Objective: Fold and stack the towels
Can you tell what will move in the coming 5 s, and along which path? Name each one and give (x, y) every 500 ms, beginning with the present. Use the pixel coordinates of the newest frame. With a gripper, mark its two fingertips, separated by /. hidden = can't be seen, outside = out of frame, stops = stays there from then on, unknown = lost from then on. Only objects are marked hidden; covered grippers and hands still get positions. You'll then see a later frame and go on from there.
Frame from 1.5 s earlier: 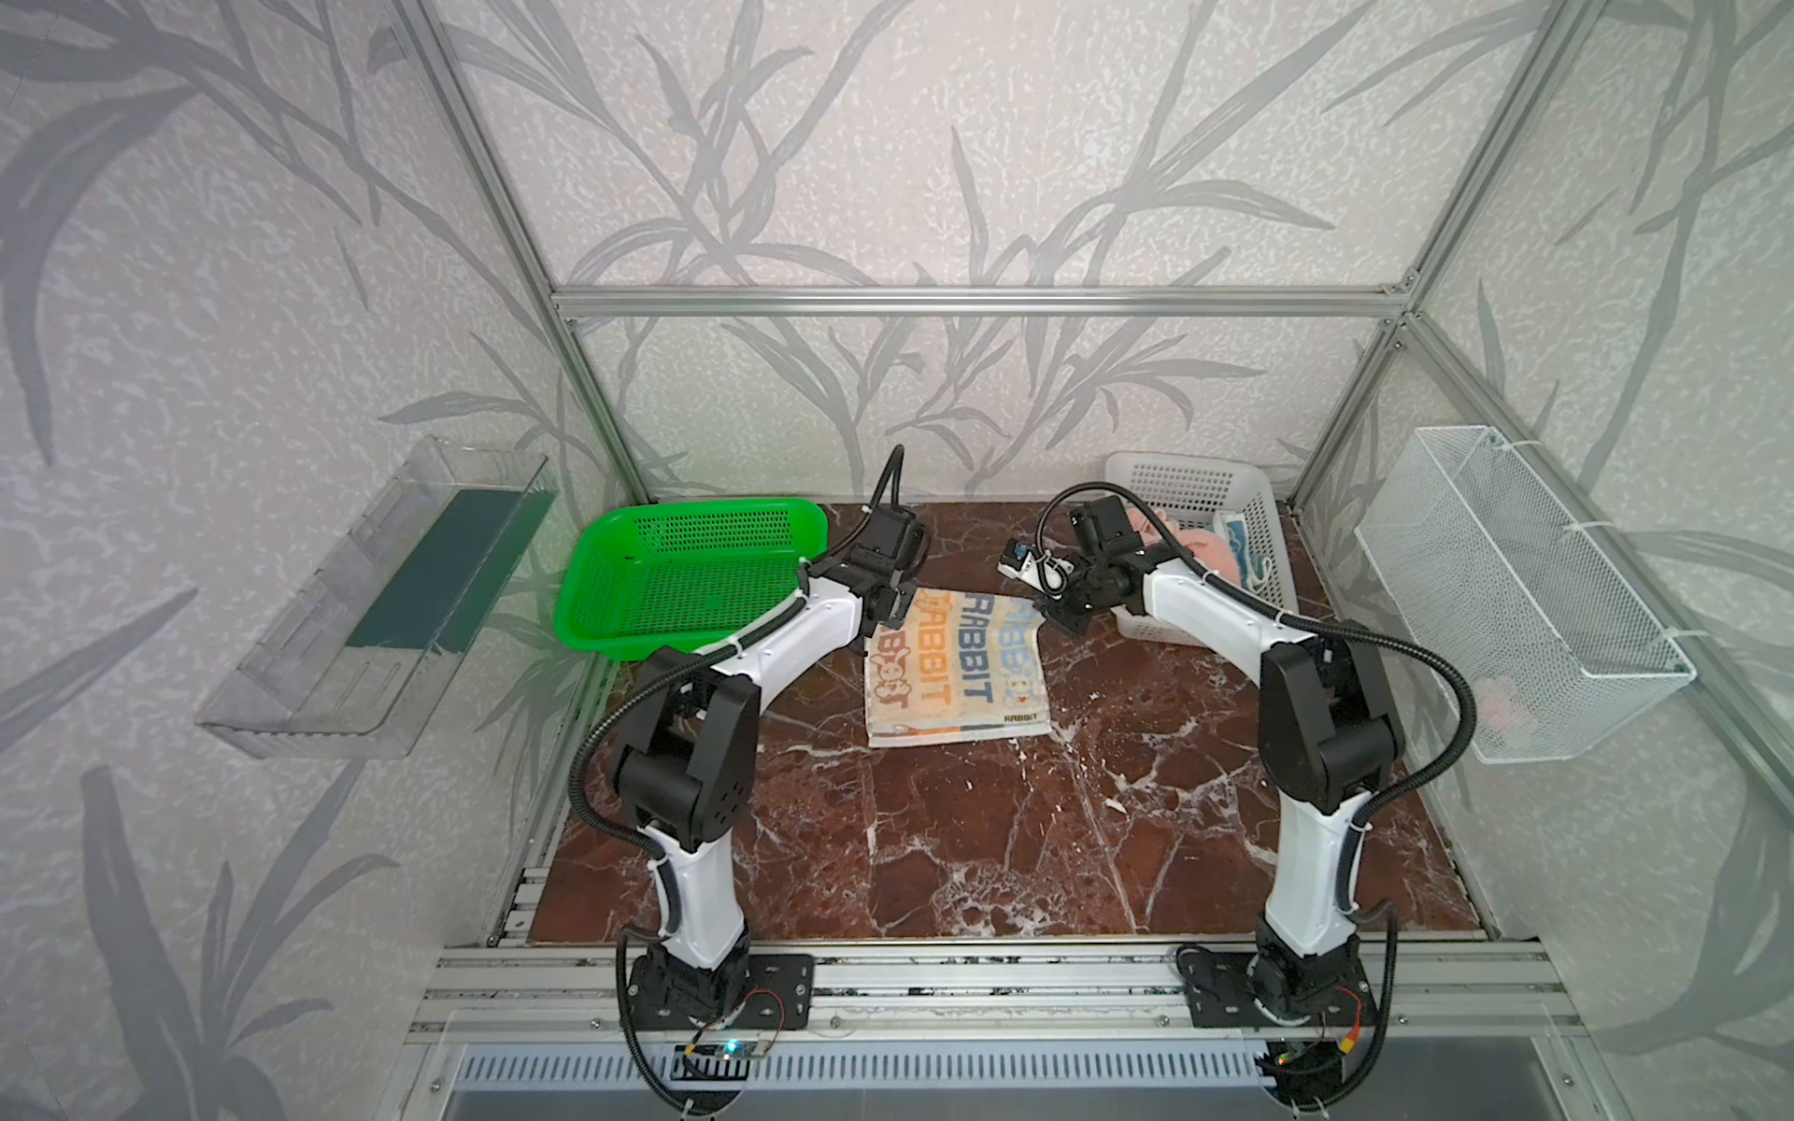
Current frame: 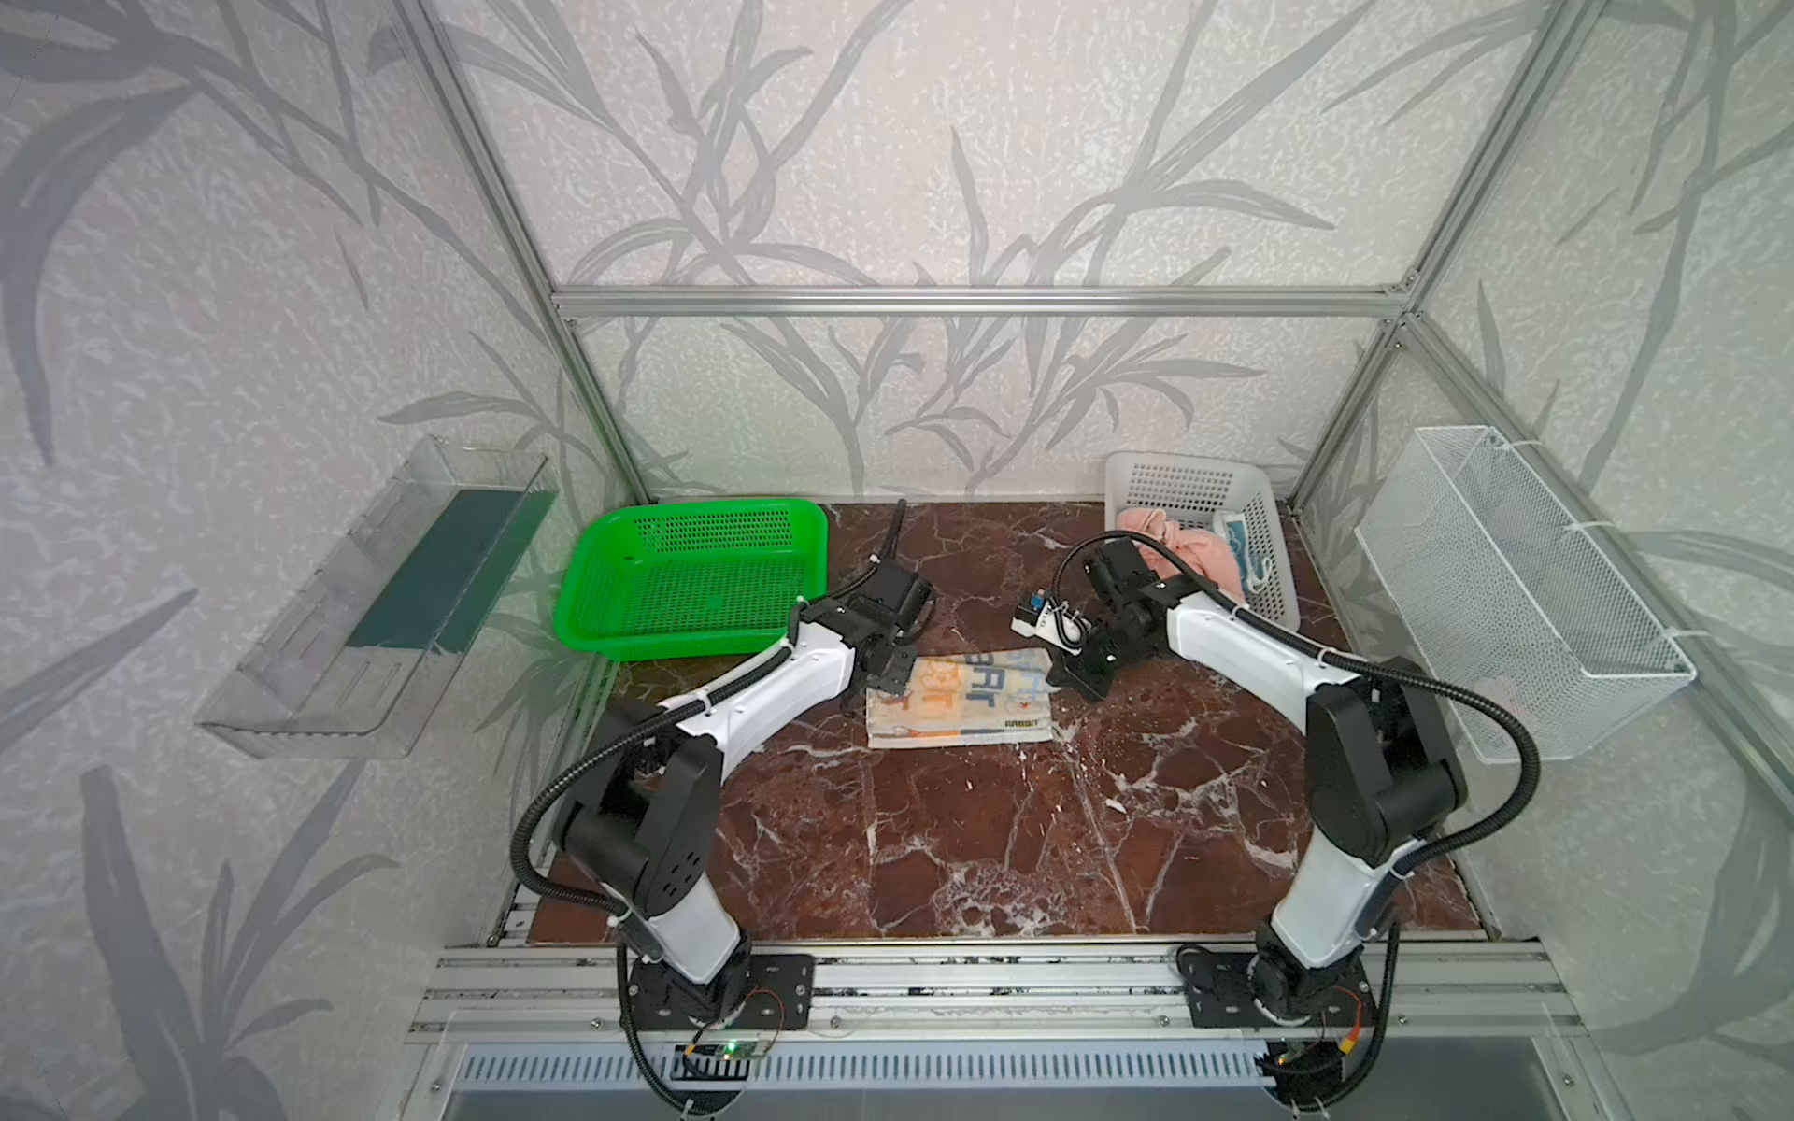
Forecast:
cream towel with coloured lettering: (959, 698) (959, 699) (959, 700) (959, 701) (959, 701) (959, 701) (959, 701) (959, 701) (961, 698) (937, 654) (900, 616)
robot's left gripper: (875, 658)/(875, 658) (875, 684)/(875, 684) (874, 699)/(893, 706) (857, 701)/(892, 712) (839, 708)/(904, 718) (841, 714)/(901, 708) (856, 717)/(911, 708) (879, 705)/(904, 699) (901, 697)/(901, 697) (884, 638)/(884, 638) (868, 560)/(868, 560)
robot's right gripper: (1050, 683)/(1051, 681) (1047, 702)/(1048, 700) (1047, 730)/(1053, 716) (1048, 766)/(1080, 716) (1034, 697)/(1086, 659) (985, 699)/(1019, 678) (997, 721)/(999, 720) (993, 722)/(995, 722) (990, 721)/(993, 721) (1006, 695)/(1069, 680) (1019, 689)/(1077, 674)

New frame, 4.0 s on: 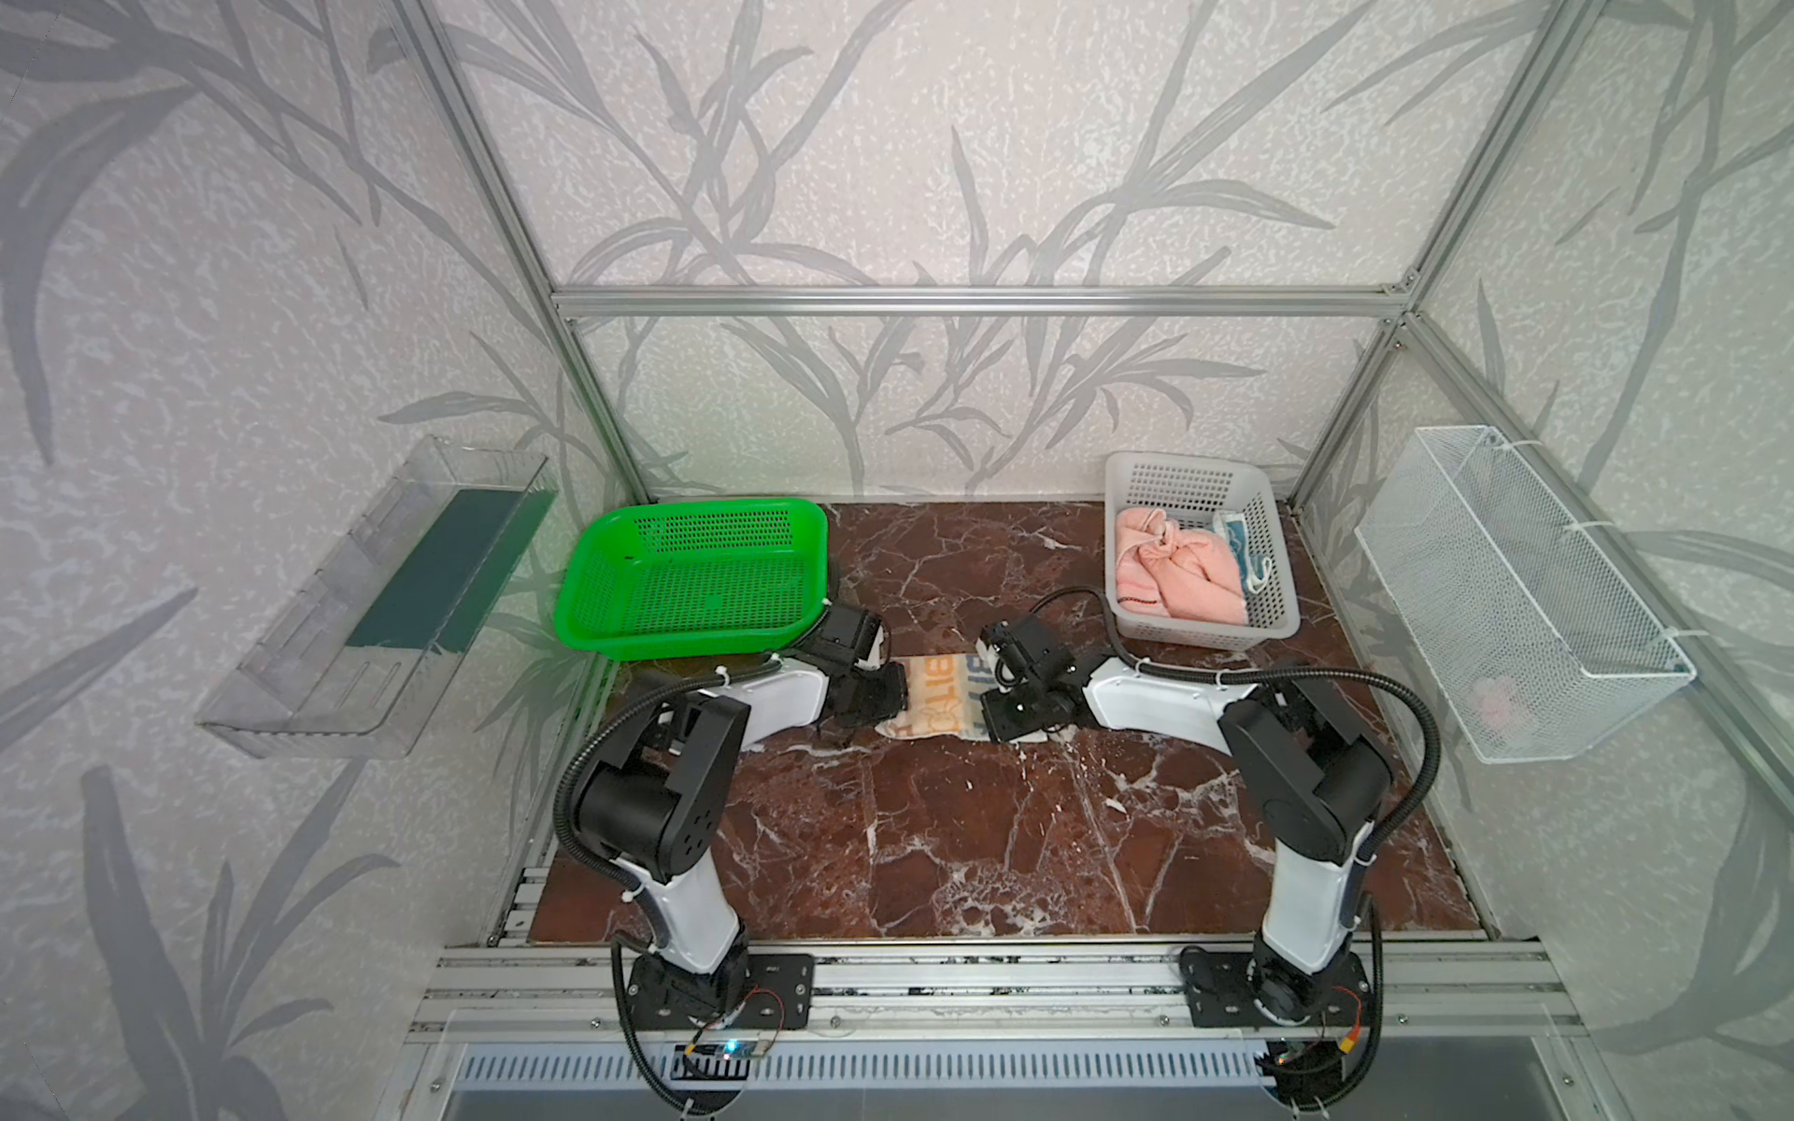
cream towel with coloured lettering: (961, 698) (937, 654) (900, 616) (844, 586) (812, 560) (792, 554) (776, 564) (751, 583) (734, 595) stops
robot's left gripper: (901, 697)/(901, 697) (884, 638)/(884, 638) (868, 560)/(868, 560) (818, 527)/(818, 527) (780, 507)/(780, 507) (732, 527)/(732, 527) (704, 544)/(704, 544) (697, 571)/(698, 571) (685, 570)/(685, 570) (644, 557)/(702, 570) (727, 520)/(789, 537)
robot's right gripper: (990, 721)/(993, 721) (1006, 695)/(1069, 680) (1019, 689)/(1077, 674) (1015, 710)/(1071, 691) (1008, 720)/(1063, 699) (1001, 728)/(1054, 704) (994, 737)/(1047, 710) (986, 744)/(1038, 715) (980, 742)/(1031, 712) (977, 746)/(1028, 714) (961, 716)/(1014, 682)

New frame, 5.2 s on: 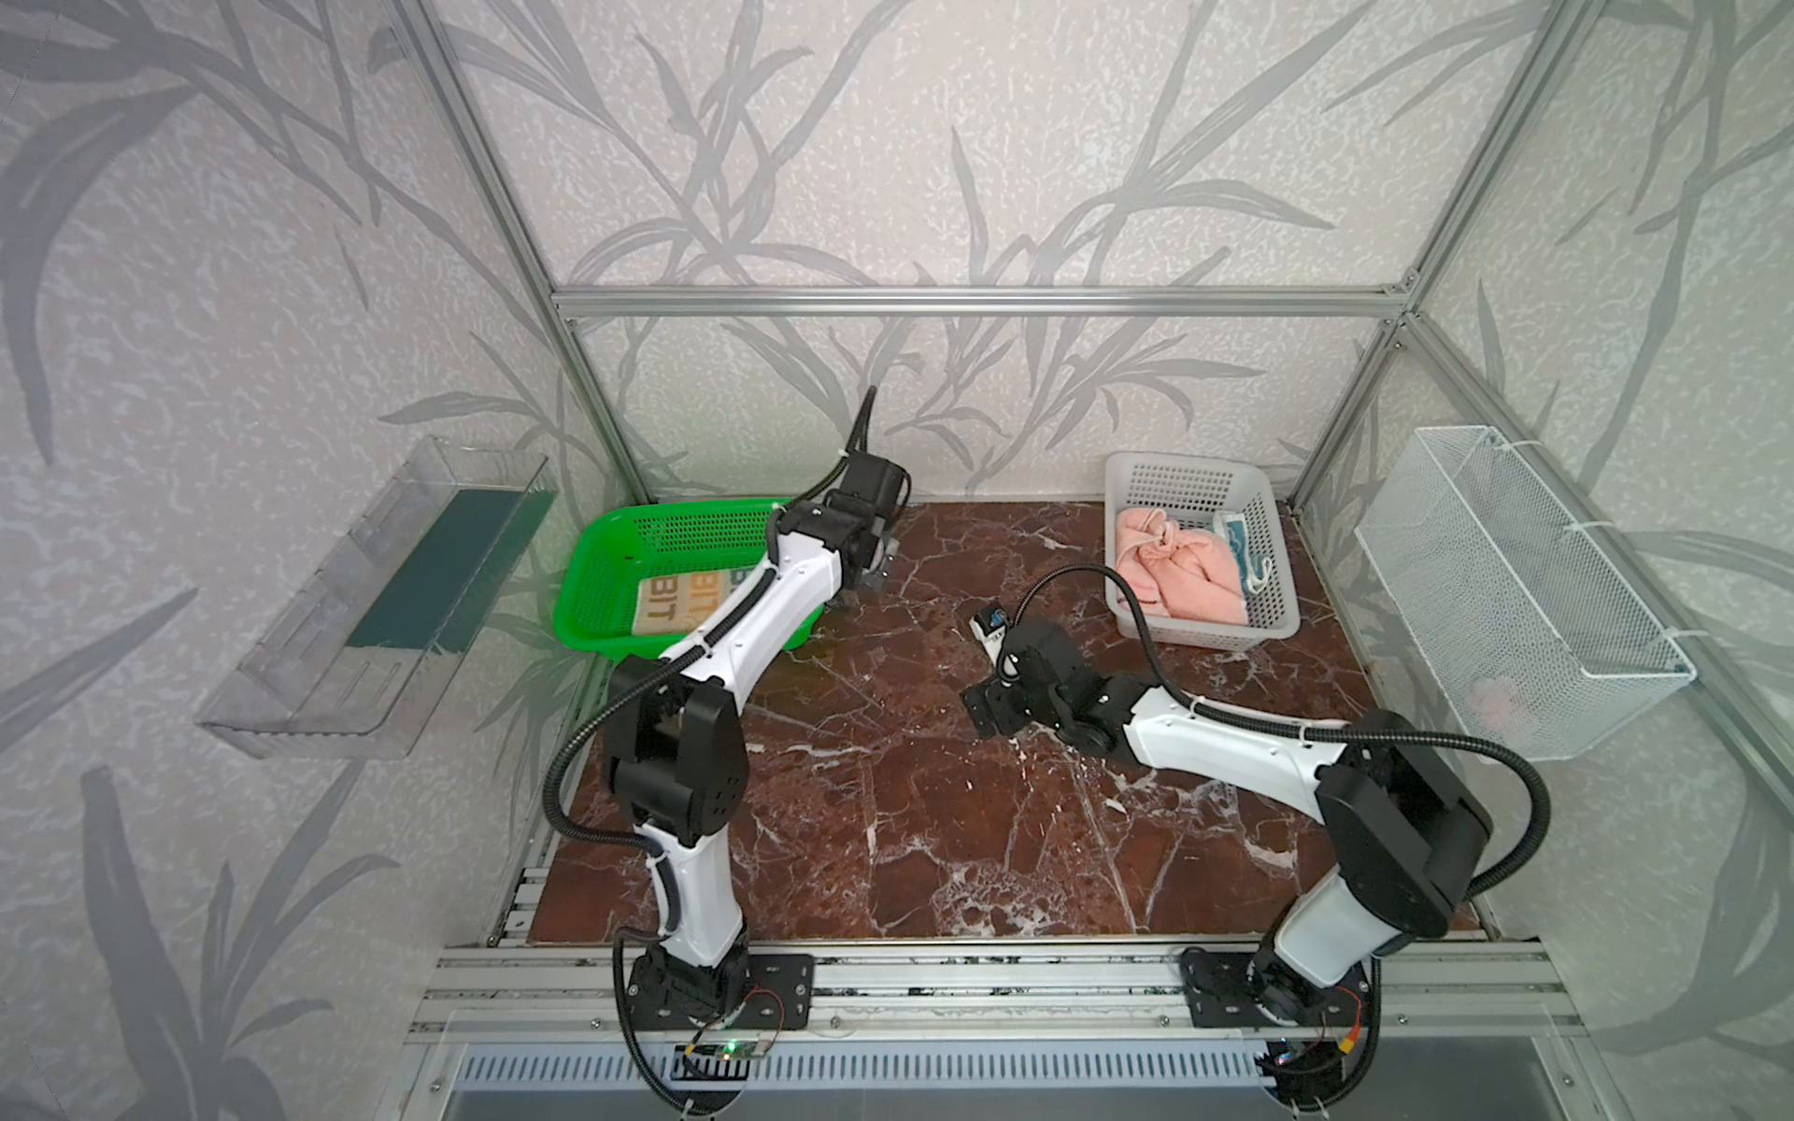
pink towel: (1177, 569) (1177, 569) (1177, 569) (1177, 569) (1177, 569) (1179, 567) (1180, 563) (1047, 590) (1007, 642) (1004, 667) (1005, 667)
robot's left gripper: (799, 533)/(862, 554) (862, 619)/(925, 637) (903, 650)/(962, 675) (917, 647)/(976, 676) (912, 651)/(971, 680) (911, 650)/(970, 679) (910, 647)/(969, 675) (893, 647)/(954, 675) (857, 654)/(921, 681) (868, 669)/(914, 718) (873, 674)/(889, 735)
robot's right gripper: (963, 696)/(1019, 662) (997, 650)/(1059, 620) (1145, 584)/(1216, 581) (1166, 598)/(1234, 598) (1187, 596)/(1227, 596) (1203, 588)/(1206, 588) (1191, 509)/(1194, 508) (1059, 516)/(1062, 514) (1044, 623)/(1046, 622) (1047, 645)/(1063, 638) (1023, 659)/(1077, 625)

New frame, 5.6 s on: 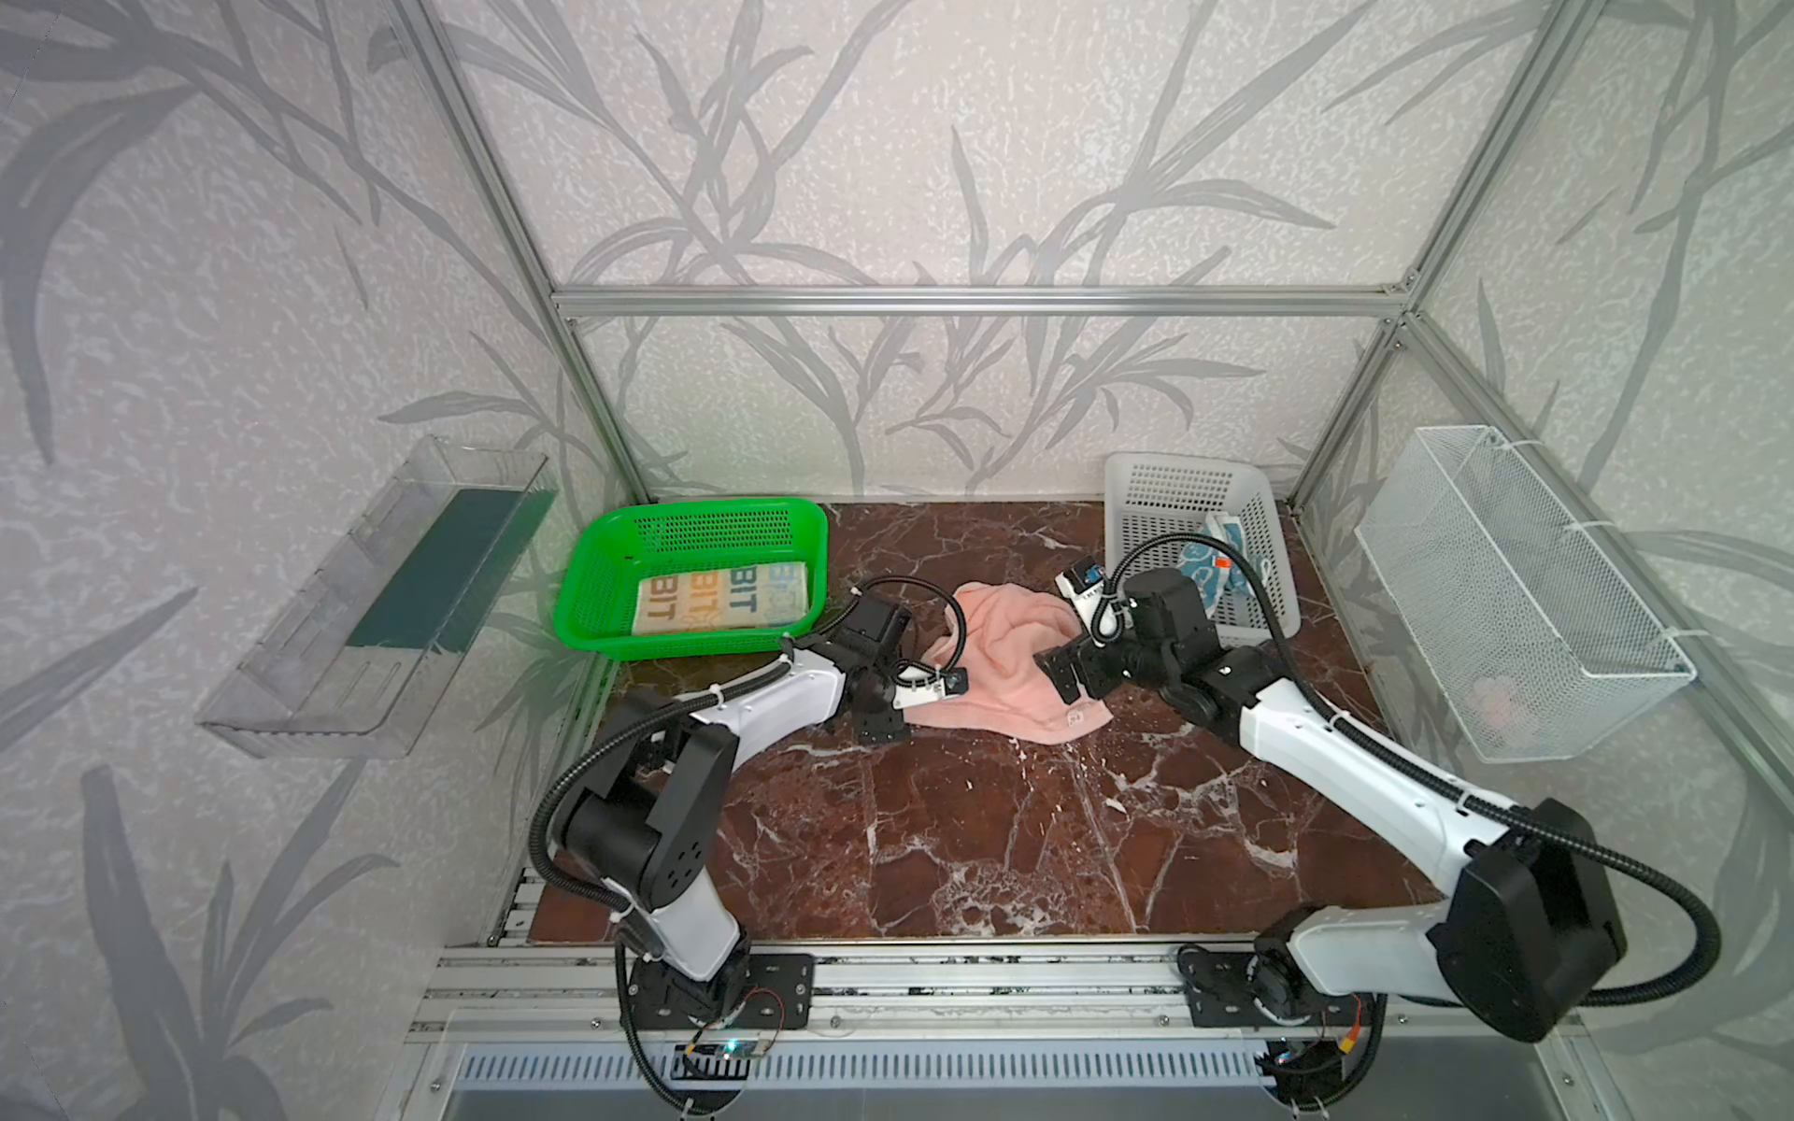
pink towel: (1006, 667) (1006, 667) (1006, 667) (1012, 667) (1008, 667) (1005, 665) (1002, 661) (999, 656) (996, 651) (1000, 626) (974, 590)
robot's left gripper: (897, 670)/(901, 722) (903, 683)/(903, 723) (901, 693)/(901, 713) (905, 698)/(905, 698) (898, 675)/(898, 675) (884, 677)/(884, 677) (892, 678)/(892, 678) (894, 680)/(894, 680) (893, 675)/(893, 675) (891, 597)/(891, 597) (873, 482)/(873, 482)
robot's right gripper: (1037, 657)/(1094, 621) (1037, 656)/(1094, 619) (1036, 654)/(1093, 617) (1044, 659)/(1101, 623) (1058, 665)/(1111, 618) (1074, 753)/(1086, 692) (1084, 772)/(1084, 715) (1079, 748)/(1078, 731) (1072, 722)/(1072, 720) (1077, 592)/(1079, 590) (1103, 489)/(1105, 488)

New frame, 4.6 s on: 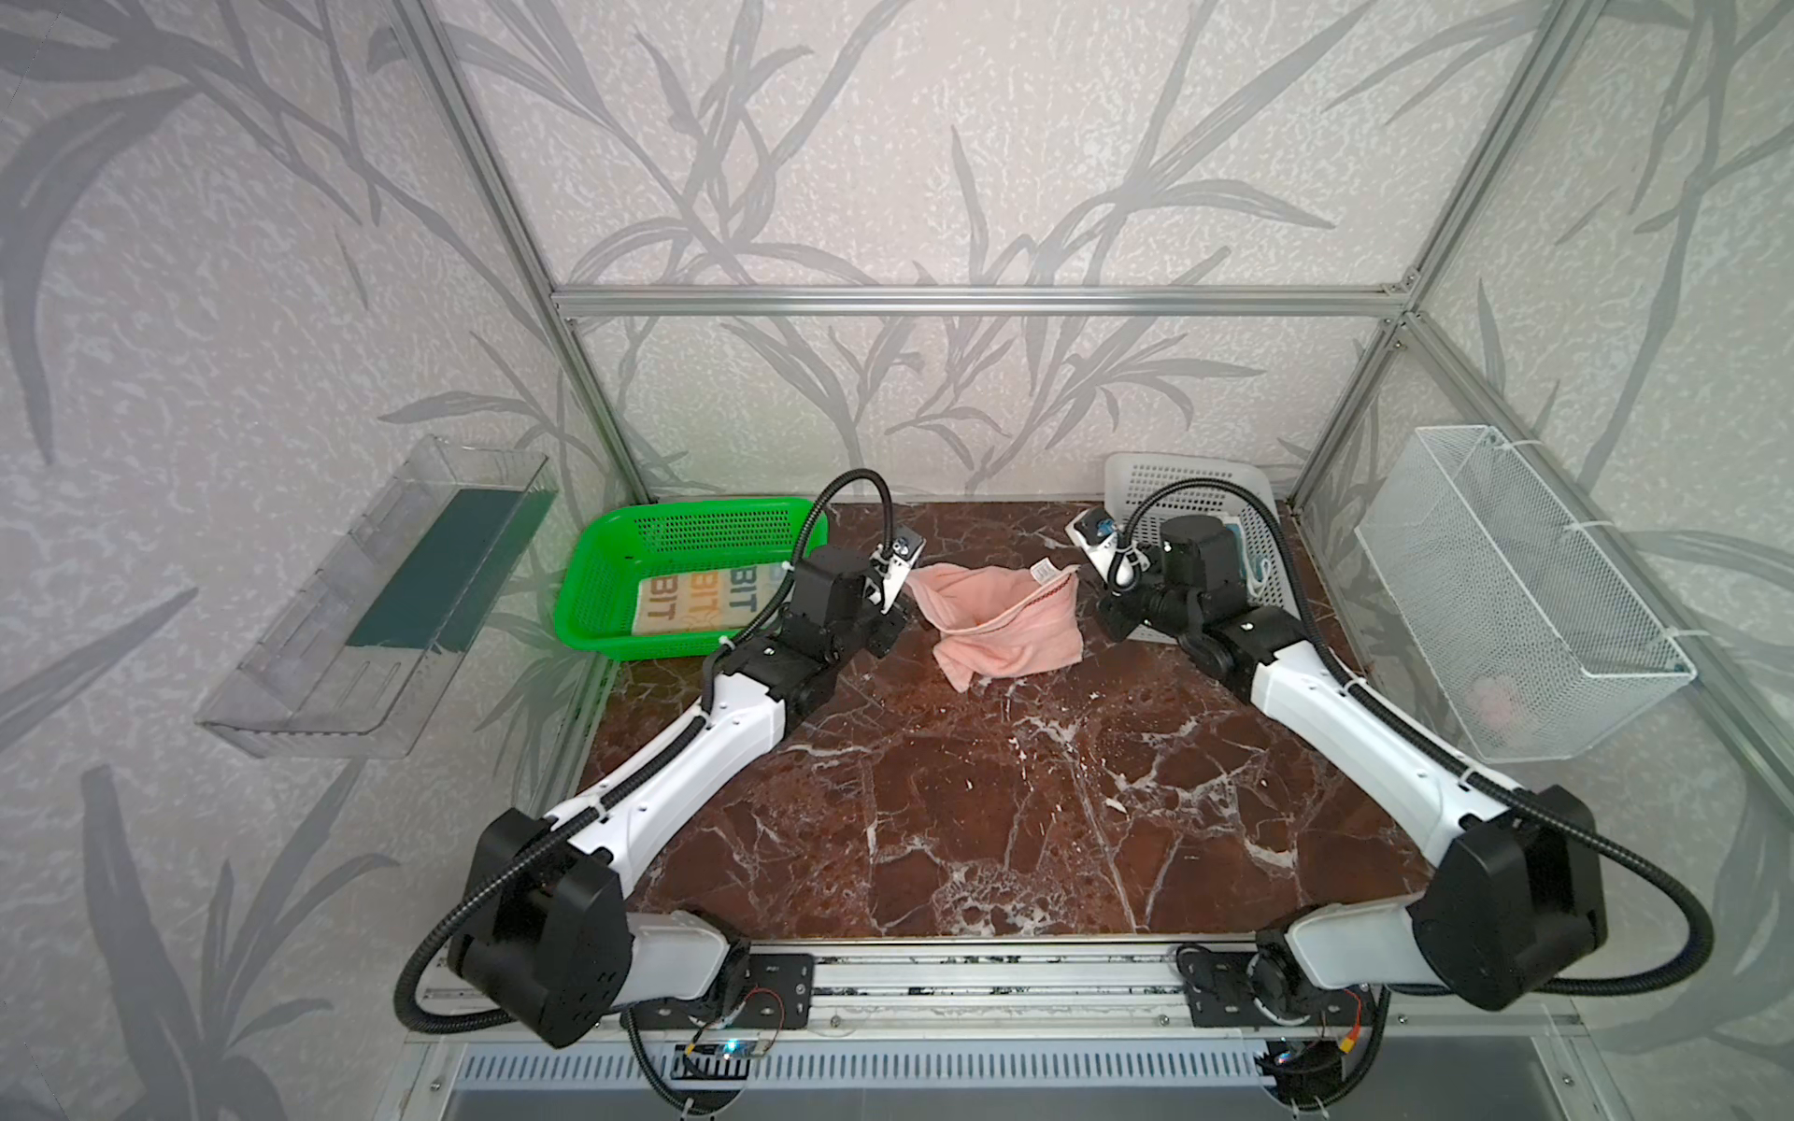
pink towel: (1001, 619) (967, 583) (975, 586) (979, 610) (988, 625) (977, 614) (983, 563) (958, 561) (995, 605) (987, 634) (977, 609)
robot's left gripper: (892, 583)/(892, 583) (868, 461)/(868, 461) (841, 482)/(841, 482) (779, 508)/(779, 508) (752, 467)/(752, 467) (797, 403)/(797, 403) (789, 398)/(789, 398) (725, 455)/(725, 455) (722, 470)/(722, 470) (818, 409)/(818, 409) (840, 372)/(840, 372)
robot's right gripper: (1079, 574)/(1081, 572) (1110, 468)/(1113, 467) (1146, 470)/(1149, 468) (1217, 469)/(1219, 466) (1264, 412)/(1267, 408) (1180, 374)/(1184, 371) (1192, 367)/(1196, 365) (1235, 406)/(1239, 402) (1270, 389)/(1273, 385) (1173, 375)/(1177, 372) (1131, 374)/(1134, 372)

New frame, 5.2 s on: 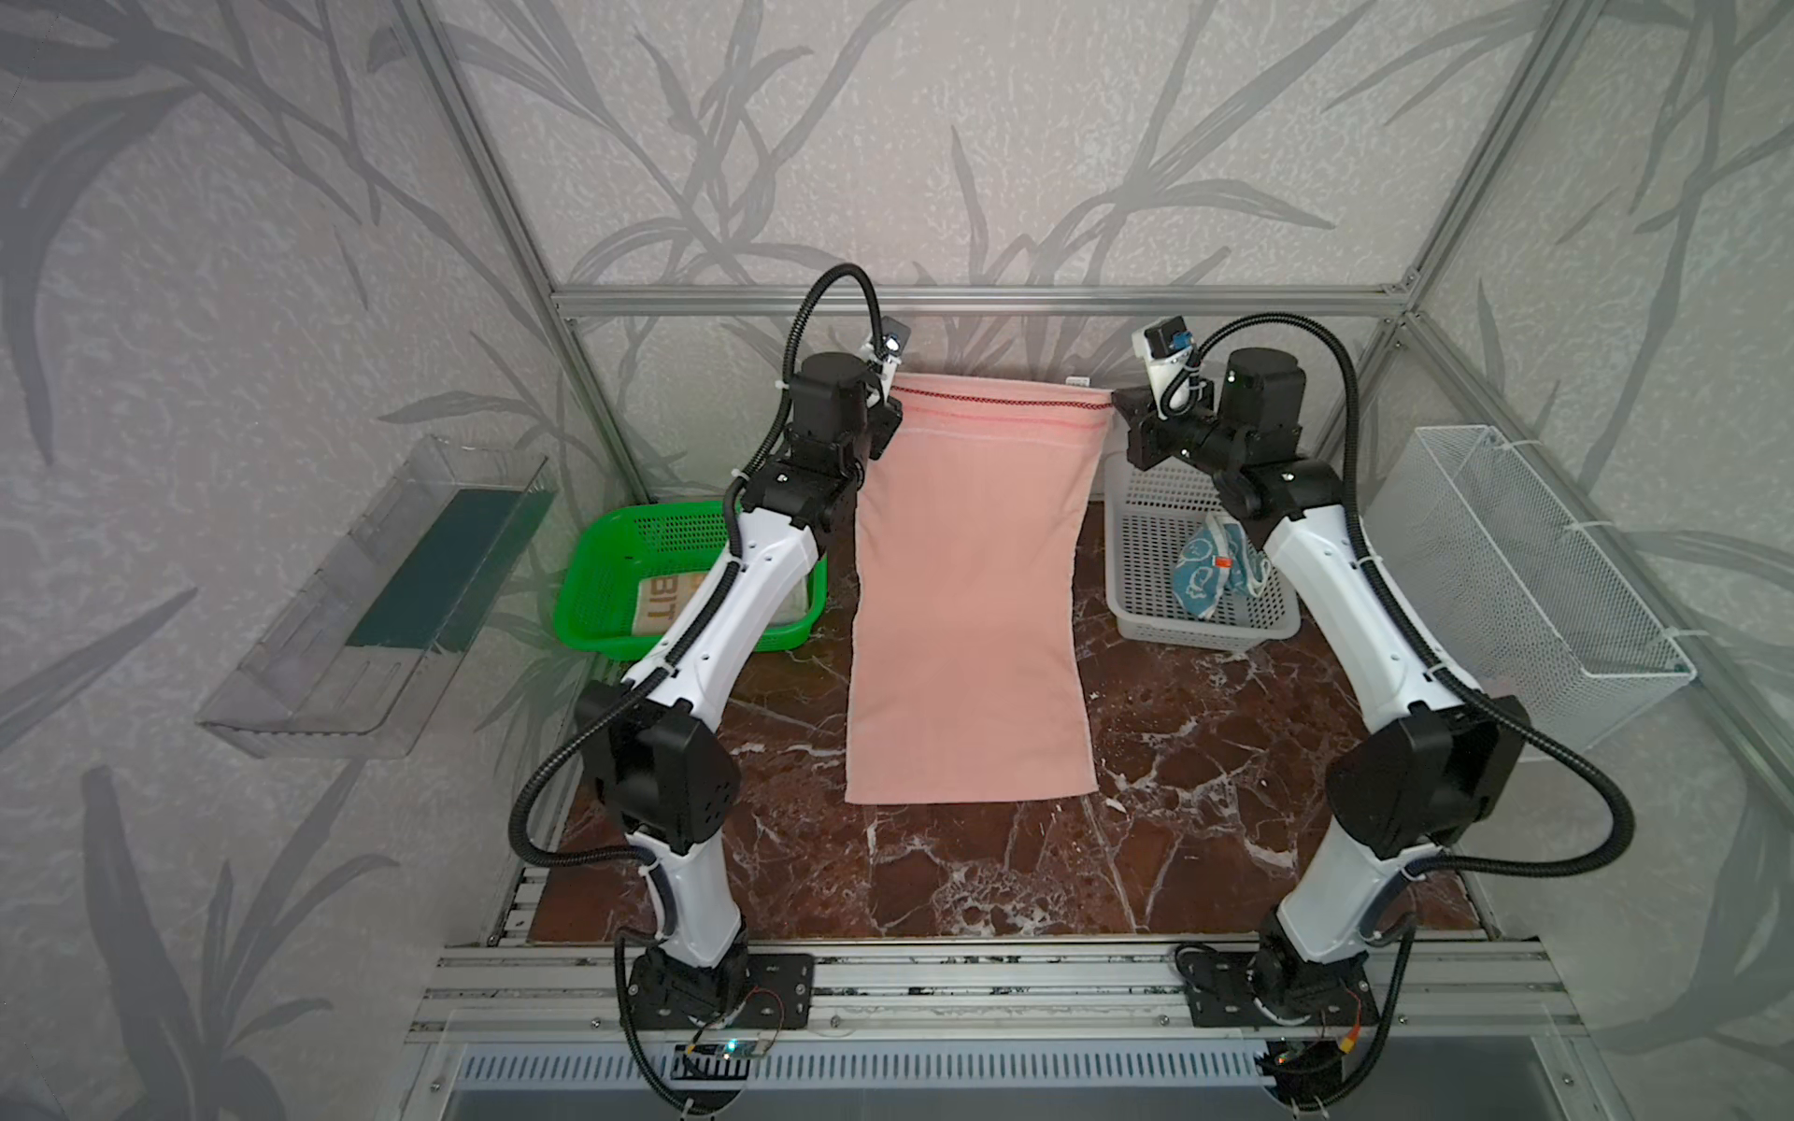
pink towel: (973, 597) (970, 615) (970, 631) (970, 650) (970, 653) (970, 679) (970, 681) (970, 681) (970, 690) (968, 703) (967, 711)
robot's left gripper: (855, 380)/(855, 380) (862, 413)/(862, 413) (861, 449)/(861, 449) (856, 483)/(856, 483) (860, 495)/(860, 495) (864, 550)/(864, 550) (866, 599)/(866, 599) (871, 632)/(871, 632) (872, 630)/(872, 630) (869, 631)/(869, 631) (870, 602)/(870, 602)
robot's right gripper: (1117, 395)/(1119, 394) (1086, 434)/(1088, 433) (1076, 453)/(1078, 452) (1078, 508)/(1080, 507) (1091, 507)/(1093, 506) (1096, 569)/(1097, 568) (1093, 621)/(1095, 620) (1085, 662)/(1087, 661) (1091, 669)/(1093, 668) (1100, 674)/(1102, 673) (1106, 657)/(1108, 656)

